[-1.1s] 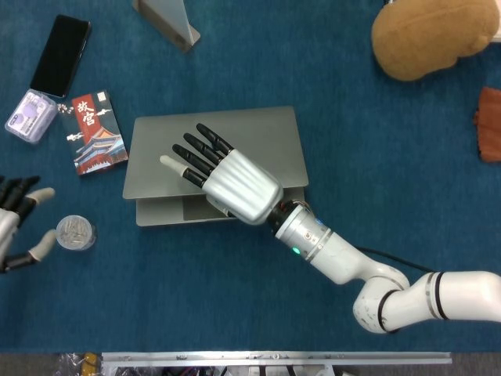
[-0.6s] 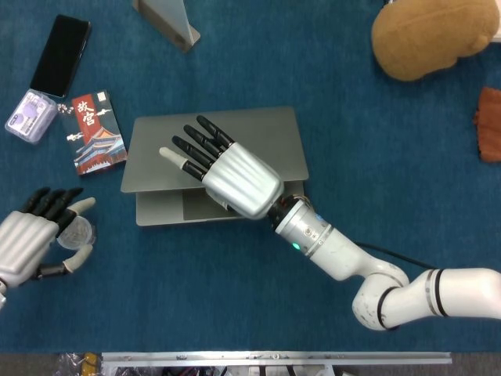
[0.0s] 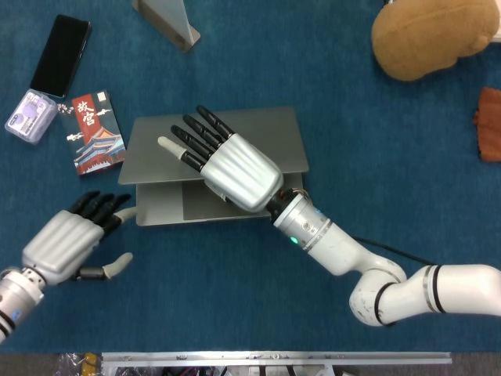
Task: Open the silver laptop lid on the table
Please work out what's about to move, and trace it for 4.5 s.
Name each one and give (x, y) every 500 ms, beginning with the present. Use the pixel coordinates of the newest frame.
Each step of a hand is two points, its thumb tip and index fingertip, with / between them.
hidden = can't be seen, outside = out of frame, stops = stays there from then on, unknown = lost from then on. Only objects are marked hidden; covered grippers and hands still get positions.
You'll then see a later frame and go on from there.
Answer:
silver laptop: (216, 165) (216, 165) (216, 165) (217, 164) (214, 146) (211, 134) stops
left robot hand: (130, 255)/(137, 210) (147, 251)/(155, 207) (151, 252)/(157, 209) (151, 254)/(157, 212) (149, 255)/(156, 212) (142, 249)/(148, 205) (99, 218)/(93, 165) (33, 183)/(16, 123) (15, 185)/(0, 129) (19, 192)/(0, 135)
right robot hand: (205, 179)/(160, 140) (209, 174)/(164, 132) (217, 160)/(174, 114) (231, 123)/(192, 72) (244, 80)/(209, 26) (250, 55)/(219, 0) (301, 58)/(276, 0) (423, 90)/(415, 22) (492, 123)/(497, 54) outside

